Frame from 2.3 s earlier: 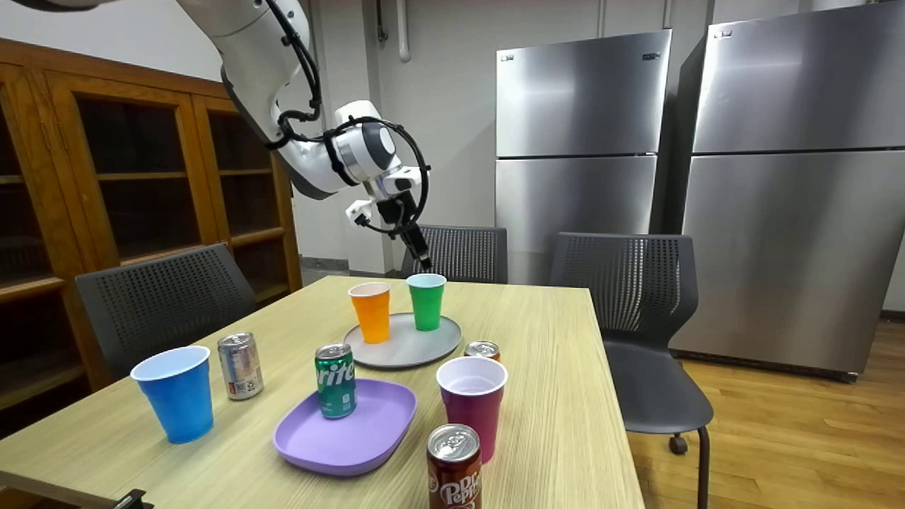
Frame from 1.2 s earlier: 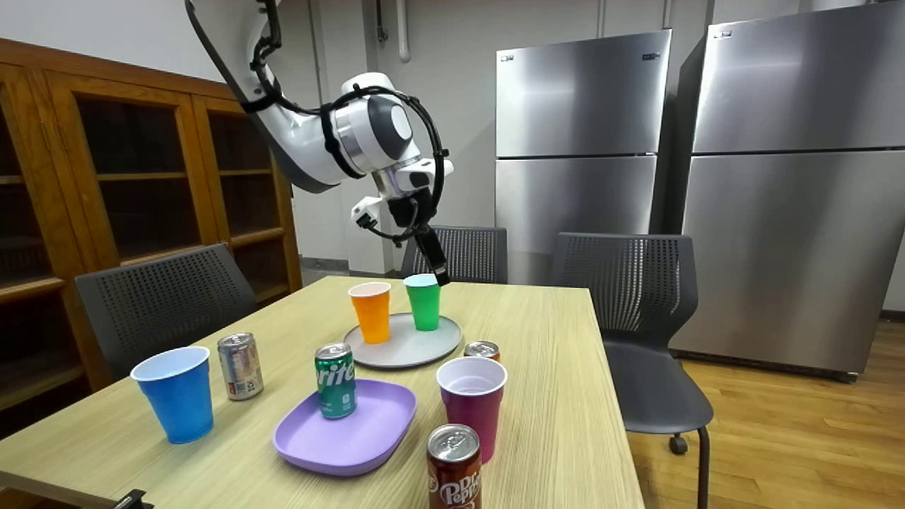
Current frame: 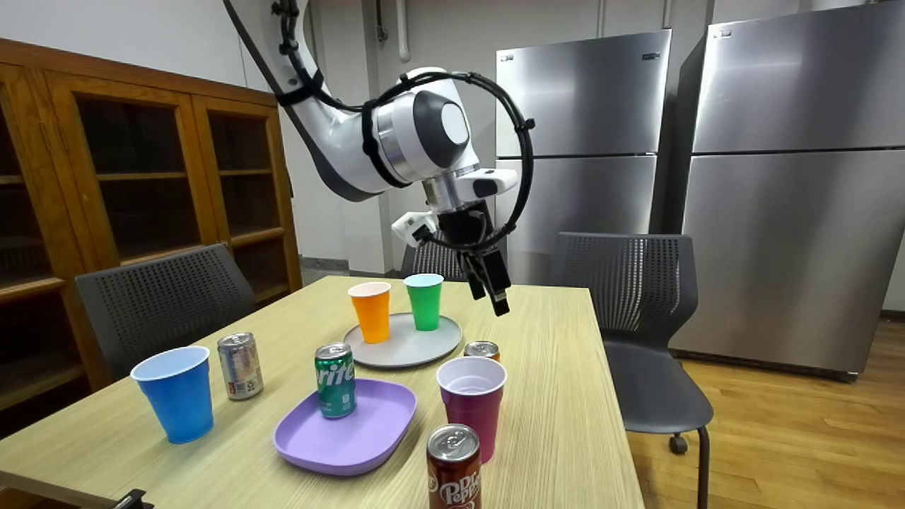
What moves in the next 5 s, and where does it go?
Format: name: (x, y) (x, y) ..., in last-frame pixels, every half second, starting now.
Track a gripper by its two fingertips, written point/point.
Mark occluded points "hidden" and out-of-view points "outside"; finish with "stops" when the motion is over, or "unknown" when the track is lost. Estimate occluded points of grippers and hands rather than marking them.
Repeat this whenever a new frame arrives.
orange soda can: (482, 372) (482, 372) (482, 372) (482, 372) (482, 372) (482, 372) (482, 372) (482, 364) (472, 348) (452, 335) (431, 322)
gripper: (504, 313)/(480, 299) (507, 310)/(471, 303) (507, 326)/(465, 323) (509, 345)/(466, 342) (511, 361)/(467, 357) (510, 368)/(466, 363) (500, 369)/(471, 364) (495, 363)/(467, 357) (489, 334)/(462, 329) (472, 310)/(446, 308) (453, 302)/(426, 300)

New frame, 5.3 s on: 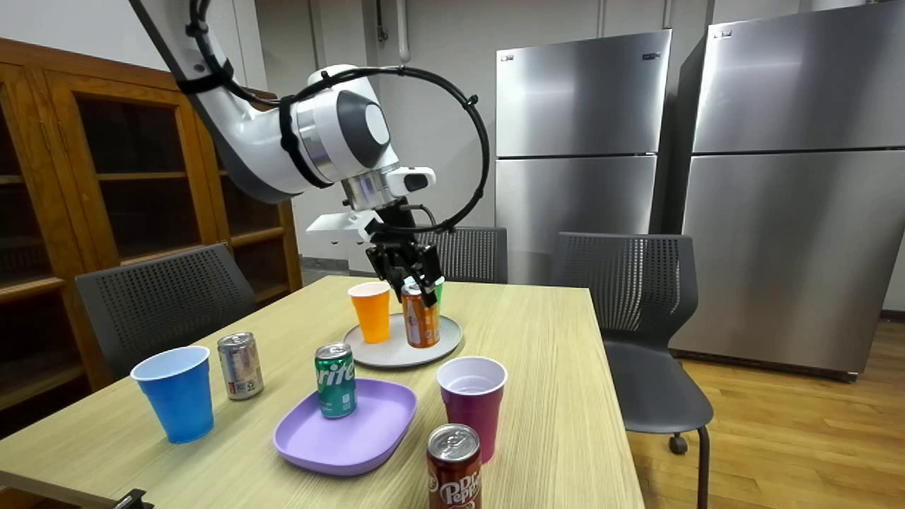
orange soda can: (420, 315) (388, 335) (369, 356) (371, 365) (369, 367) (374, 371) (379, 375) (380, 377) (380, 382) stops
gripper: (432, 304)/(406, 301) (395, 323)/(372, 319) (374, 347)/(354, 340) (377, 352)/(358, 344) (374, 358)/(357, 348) (381, 359)/(365, 350) (384, 364)/(368, 354) (385, 366)/(370, 356) (385, 370)/(370, 360) (386, 372)/(370, 362) (389, 369)/(368, 355)

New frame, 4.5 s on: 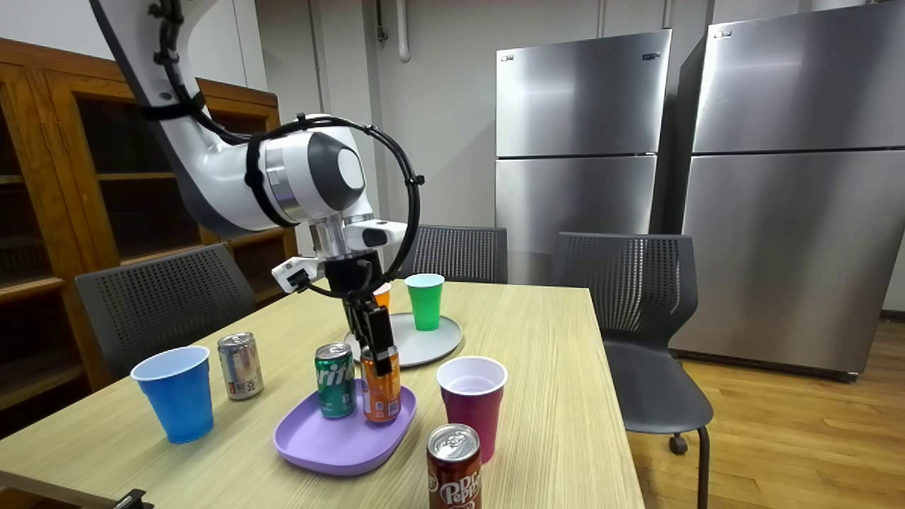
magenta plastic cup: (472, 407) (472, 407) (472, 407) (472, 407) (472, 407) (472, 407) (472, 407) (479, 407) (488, 407) (485, 384) (478, 352)
gripper: (386, 372)/(370, 362) (389, 368)/(368, 354) (399, 351)/(378, 336) (424, 333)/(403, 318) (461, 336)/(439, 318) (468, 346)/(446, 329) (470, 367)/(450, 347) (476, 385)/(458, 365) (485, 383)/(478, 376) (485, 369)/(484, 368) (473, 332)/(472, 331)

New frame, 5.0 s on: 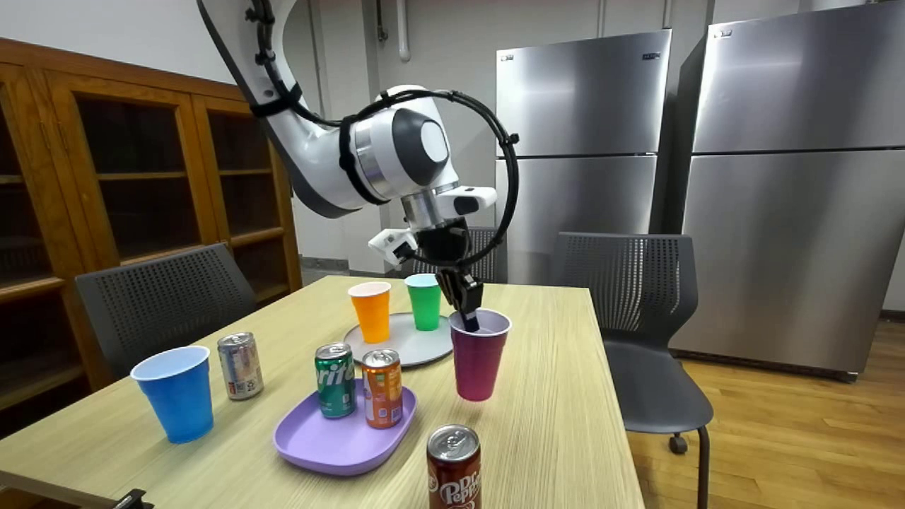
magenta plastic cup: (478, 352) (467, 311) (448, 290) (446, 295) (445, 301) (442, 306) (436, 308) (431, 310) (428, 313) stops
gripper: (473, 332)/(472, 331) (460, 294)/(458, 293) (442, 275)/(441, 275) (439, 280)/(438, 280) (440, 288)/(439, 288) (437, 293)/(436, 293) (430, 295)/(429, 295) (425, 296)/(423, 296) (420, 301)/(419, 301) (419, 300)/(418, 300) (425, 299)/(411, 299)

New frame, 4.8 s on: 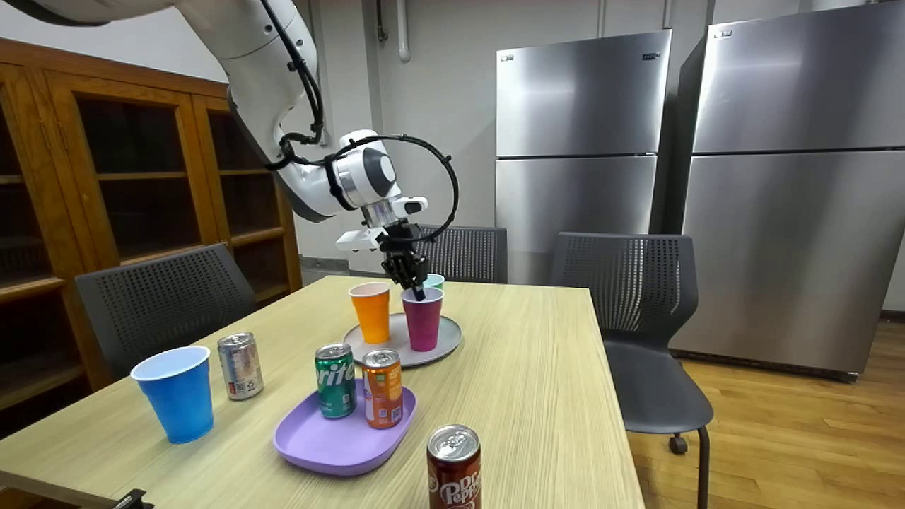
gripper: (422, 300)/(415, 300) (428, 296)/(407, 296) (430, 285)/(408, 285) (428, 275)/(403, 274) (423, 265)/(396, 263) (405, 264)/(376, 261) (360, 263)/(327, 259) (301, 273)/(262, 269) (278, 296)/(233, 290) (274, 317)/(228, 312) (267, 324)/(221, 320)

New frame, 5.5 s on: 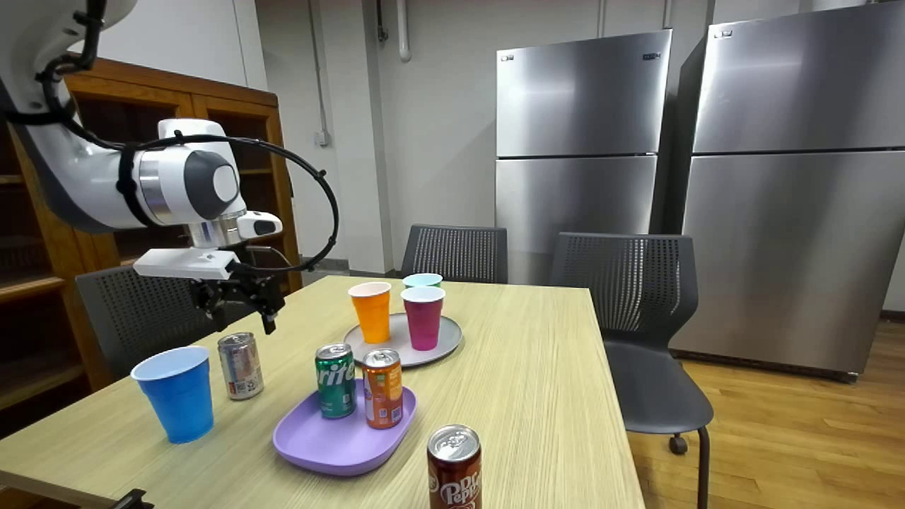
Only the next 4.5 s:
silver soda can: (240, 366) (240, 366) (240, 366) (240, 366) (243, 359) (249, 346) (257, 351) (265, 360) (274, 373) (278, 377)
gripper: (270, 330)/(224, 329) (263, 340)/(216, 341) (262, 343)/(214, 346) (257, 348)/(224, 349) (256, 345)/(225, 346) (265, 331)/(234, 332) (272, 331)/(240, 332) (282, 341)/(250, 342) (292, 354)/(259, 354) (297, 356)/(264, 356)

